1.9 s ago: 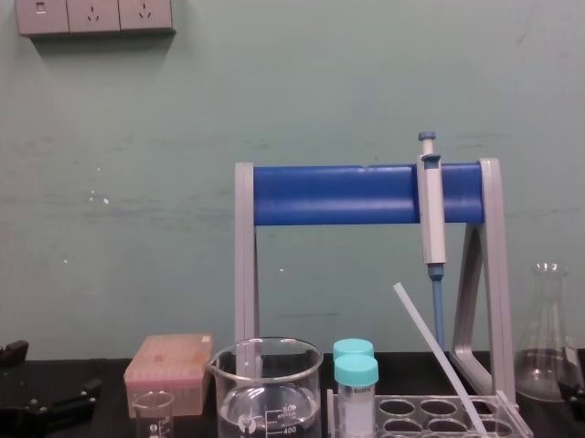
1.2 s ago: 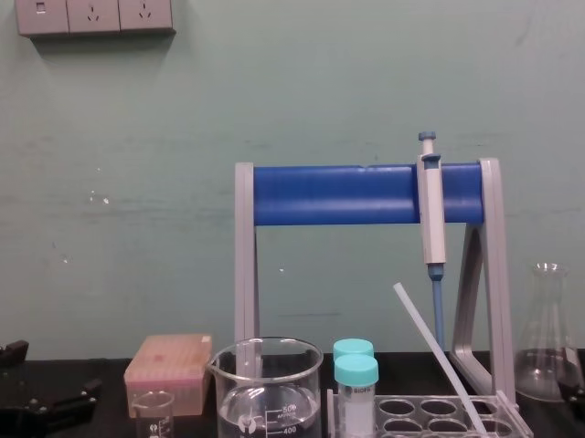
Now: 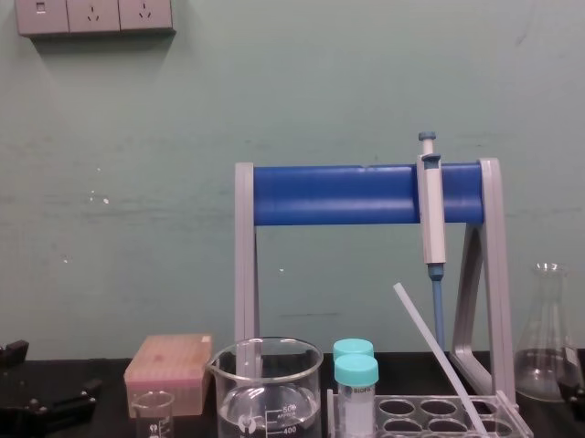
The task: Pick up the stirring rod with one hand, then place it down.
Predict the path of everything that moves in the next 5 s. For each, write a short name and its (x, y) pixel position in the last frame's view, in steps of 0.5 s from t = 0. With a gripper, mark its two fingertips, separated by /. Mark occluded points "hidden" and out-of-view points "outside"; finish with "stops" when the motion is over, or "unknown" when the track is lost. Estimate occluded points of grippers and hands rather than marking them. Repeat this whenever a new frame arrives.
white stirring rod: (455, 383) (455, 383) (455, 383) (455, 383) (455, 383) (455, 383) (455, 383) (455, 383) (457, 383) (460, 377) (459, 284)
right gripper: (561, 387)/(583, 357) (561, 387)/(583, 357) (505, 329)/(560, 292) (437, 304)/(480, 277) (400, 331)/(438, 310) (388, 351)/(425, 331) (393, 349)/(421, 333) (397, 347)/(417, 335) (406, 343)/(414, 338) (412, 333)/(416, 329) (420, 237)/(424, 233)

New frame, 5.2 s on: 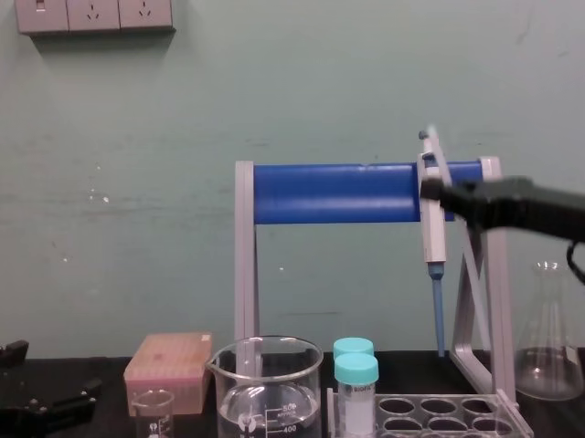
white stirring rod: (459, 238) (489, 200) (499, 228) (506, 251) stops
right gripper: (423, 190)/(428, 186) (459, 153)/(467, 149) (469, 181)/(478, 175) (477, 202)/(487, 196) stops

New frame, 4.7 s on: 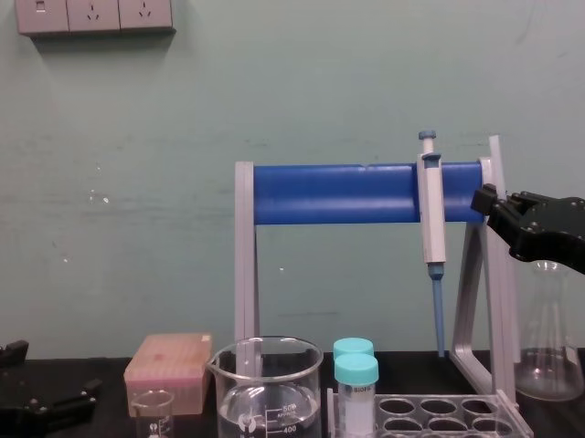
white stirring rod: (505, 249) (505, 249) (492, 267) (479, 284) (465, 302) (463, 334) (462, 356) (461, 370) (457, 371) (455, 382) (455, 384)
right gripper: (476, 201)/(486, 194) (476, 201)/(486, 194) (460, 217)/(469, 210) (443, 233)/(452, 227) (427, 249)/(434, 243) (423, 284)/(430, 277) (420, 306)/(427, 299) (418, 320)/(425, 313) (412, 321)/(425, 308) (402, 329)/(430, 302) (397, 331)/(434, 297)

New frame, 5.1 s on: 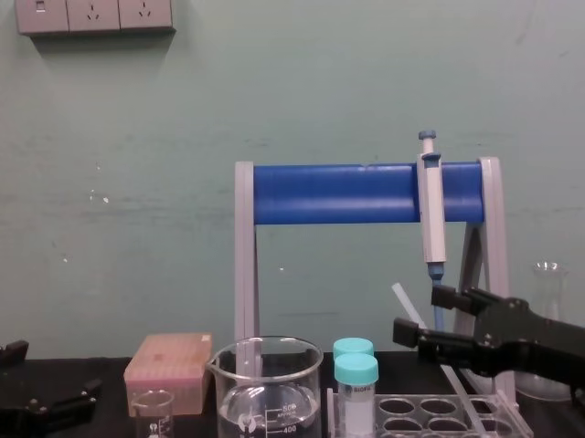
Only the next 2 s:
right gripper: (397, 331)/(434, 296) (429, 210)/(481, 171) (498, 240)/(557, 210) (517, 315)/(576, 291) (518, 327)/(578, 304)

